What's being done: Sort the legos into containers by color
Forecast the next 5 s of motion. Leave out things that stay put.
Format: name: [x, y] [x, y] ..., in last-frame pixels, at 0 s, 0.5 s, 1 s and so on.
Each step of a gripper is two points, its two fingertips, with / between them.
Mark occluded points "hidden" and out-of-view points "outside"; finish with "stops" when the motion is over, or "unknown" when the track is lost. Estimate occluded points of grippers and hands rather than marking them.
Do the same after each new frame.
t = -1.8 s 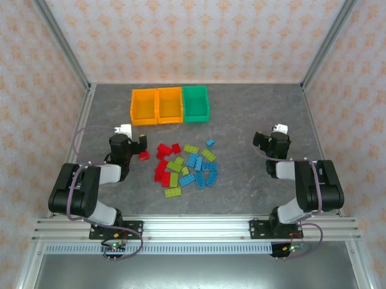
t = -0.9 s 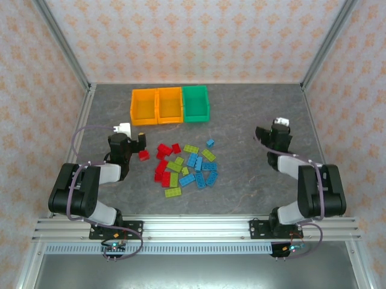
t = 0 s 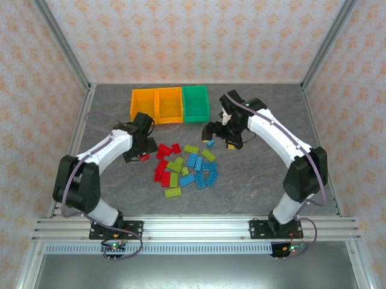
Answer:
small red brick: [144, 155] [143, 156] [141, 132] [141, 122] [142, 112] hidden hidden [143, 107] stops
small blue brick: [210, 143] [210, 143] [210, 143] [210, 143] [210, 143] [210, 143] [210, 143] hidden [197, 111] [196, 112] hidden
robot's left gripper: [133, 157]/[151, 150] [137, 157]/[147, 153] [136, 133]/[142, 130] [138, 99]/[144, 96] [134, 98]/[146, 92] [138, 105]/[155, 106] [135, 119]/[155, 126] [137, 118]/[158, 124] [137, 129]/[159, 127] [157, 141]/[177, 136] [178, 142]/[197, 142]
robot's right gripper: [206, 141]/[226, 147] [208, 143]/[229, 148] [208, 137]/[230, 143] [212, 134]/[234, 140] [212, 130]/[234, 137] [208, 140]/[221, 147] [209, 144]/[212, 146] [203, 104]/[205, 105] [191, 100]/[198, 101] [193, 91]/[205, 95] [238, 129]/[252, 137]

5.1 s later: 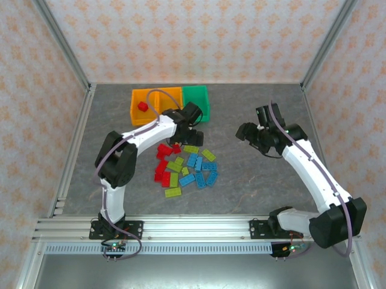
long green brick: [191, 149] [191, 149] [195, 150] [197, 151] [195, 150] hidden hidden [174, 102] [169, 111] stops
long green brick: [209, 155] [209, 155] [210, 155] [211, 156] [211, 156] [211, 156] [211, 156] [211, 156] [211, 156] [213, 157] [206, 145]
robot's left gripper: [179, 142]/[198, 143] [182, 145]/[197, 148] [186, 146]/[202, 149] [187, 145]/[204, 148] [189, 147]/[202, 150] [185, 141]/[197, 142] [162, 82]/[173, 78] [163, 93]/[178, 88] [154, 91]/[176, 88] [136, 120]/[160, 127] [130, 124]/[154, 130]
robot's right gripper: [240, 134]/[254, 142] [245, 136]/[258, 145] [245, 137]/[259, 146] [245, 138]/[258, 146] [245, 138]/[258, 147] [229, 145]/[243, 152] [230, 143]/[244, 150] [233, 143]/[249, 149] [217, 149]/[234, 149] [208, 158]/[219, 155] [206, 145]/[210, 144]

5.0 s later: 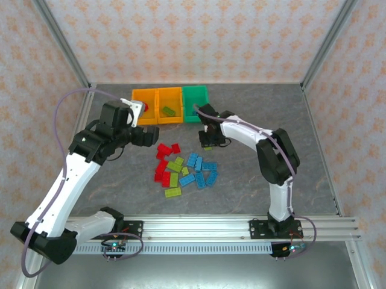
long green brick: [206, 145] [193, 130] [179, 115] [168, 104] stops
small red brick: [176, 148] [176, 148] [176, 148] [176, 148] [176, 148] [176, 148] [176, 149] [165, 134] [149, 104] [143, 99] [142, 113]
robot's left gripper: [130, 124]/[154, 130] [129, 129]/[152, 123] [131, 137]/[154, 131] [159, 147]/[175, 142] [171, 146]/[183, 142] [170, 143]/[182, 141] [171, 146]/[180, 145] [169, 142]/[174, 141] [131, 83]/[135, 79] [135, 94]/[144, 89] [148, 95]/[161, 93]
robot's right gripper: [205, 144]/[210, 144] [179, 98]/[183, 100] [165, 96]/[175, 99] [192, 103]/[207, 104] [217, 130]/[238, 131] [220, 129]/[241, 133] [222, 130]/[243, 136] [214, 136]/[235, 141] [213, 136]/[235, 140] [215, 135]/[237, 141] [206, 163]/[227, 164]

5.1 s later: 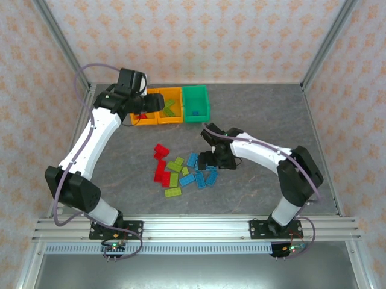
long blue brick: [209, 166] [209, 166] [210, 166] [210, 160] [203, 142] [193, 117] [196, 106] stops
robot's left gripper: [148, 105]/[161, 103] [148, 113]/[164, 111] [146, 114]/[165, 113] [140, 118]/[161, 117] [137, 116]/[159, 114] [142, 128]/[164, 126] [143, 149]/[162, 143] [151, 159]/[164, 157] [155, 155]/[164, 155] [153, 151]/[161, 150] [138, 95]/[144, 92]
robot's right gripper: [204, 168]/[224, 167] [200, 167]/[219, 166] [204, 165]/[217, 164] [206, 165]/[217, 164] [198, 107]/[209, 110] [184, 99]/[198, 103] [192, 91]/[210, 96] [210, 117]/[229, 121] [209, 120]/[227, 124] [201, 136]/[219, 140] [202, 133]/[221, 137]

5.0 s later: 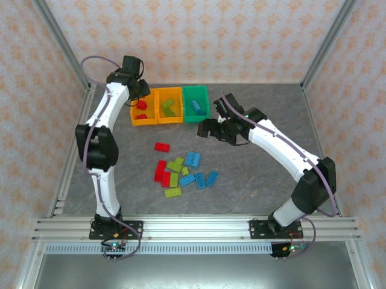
long blue brick: [196, 160] [198, 161] [201, 161] [207, 163] hidden hidden hidden hidden [200, 104] stops
robot's left gripper: [138, 95]/[144, 92] [137, 97]/[150, 91] [135, 109]/[153, 107] [137, 118]/[155, 117] [144, 116]/[163, 115] [160, 127]/[179, 130] [167, 147]/[183, 151] [170, 156]/[182, 160] [174, 160]/[185, 164] [176, 162]/[179, 163] [166, 107]/[170, 107]
robot's right gripper: [202, 133]/[220, 137] [202, 135]/[222, 139] [190, 160]/[206, 159] [204, 166]/[208, 166] [207, 119]/[211, 120] [191, 96]/[199, 97] [199, 98]/[211, 100] [217, 146]/[229, 148] [218, 145]/[230, 147] [215, 145]/[228, 147] [211, 143]/[224, 145]

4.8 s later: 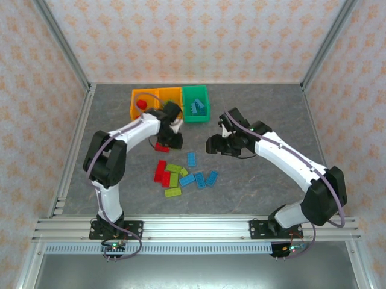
long red brick: [162, 147] [162, 147] [162, 147] [162, 147] [162, 147] [162, 147] [162, 147] [162, 147] [162, 147] [159, 139] [155, 127]
long blue brick: [192, 160] [192, 160] [192, 160] [192, 160] [199, 157] hidden [197, 99] stops
robot's left gripper: [174, 147]/[178, 148] [171, 94]/[175, 94] [166, 93]/[175, 92] [143, 112]/[161, 117] [149, 140]/[163, 154] [157, 137]/[169, 152] [144, 124]/[167, 128] [146, 141]/[166, 140] [152, 145]/[171, 147] [157, 145]/[168, 146] [136, 96]/[147, 93]
robot's right gripper: [209, 150]/[222, 151] [214, 141]/[228, 144] [209, 143]/[223, 144] [185, 166]/[200, 160] [197, 160]/[202, 159] [194, 122]/[199, 122] [192, 96]/[202, 98] [198, 101]/[213, 103] [213, 142]/[235, 145] [207, 142]/[227, 145] [204, 140]/[224, 142]

